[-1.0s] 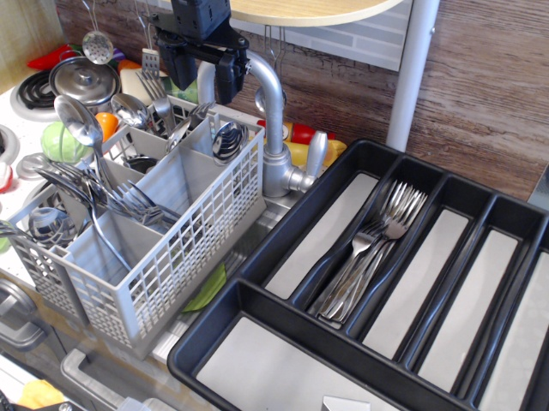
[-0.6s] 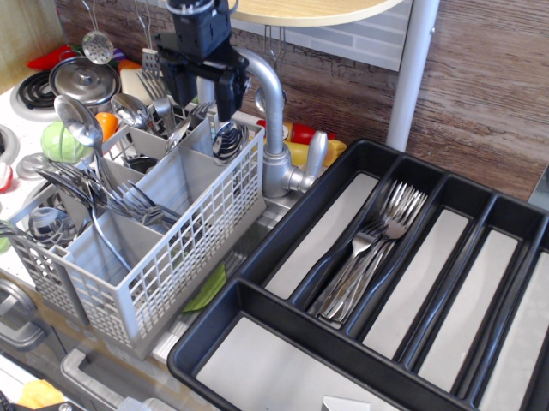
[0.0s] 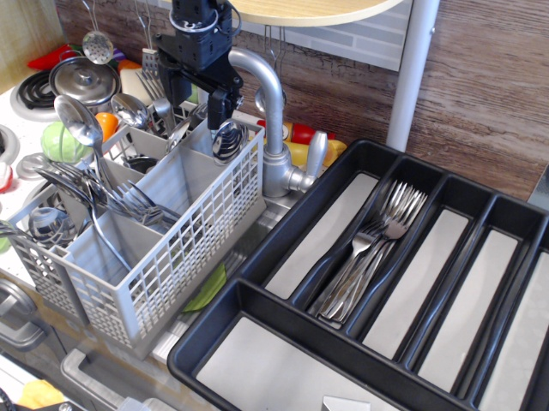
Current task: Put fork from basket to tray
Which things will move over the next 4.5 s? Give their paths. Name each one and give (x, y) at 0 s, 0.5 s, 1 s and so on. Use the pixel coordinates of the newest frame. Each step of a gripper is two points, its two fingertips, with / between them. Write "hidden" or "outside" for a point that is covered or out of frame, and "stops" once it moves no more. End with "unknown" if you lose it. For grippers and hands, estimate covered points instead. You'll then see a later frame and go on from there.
silver fork: (176, 152) (176, 152) (175, 152) (191, 104) (220, 23) (283, 69) (311, 139) (339, 177) (355, 196) (327, 309)
black robot gripper: (178, 105)/(214, 129) (180, 104)/(211, 125) (190, 110)/(202, 117) outside outside (298, 2)/(308, 4) (301, 75)/(314, 79) (321, 122)/(334, 124) (352, 151)/(368, 153) (332, 148)/(391, 155)

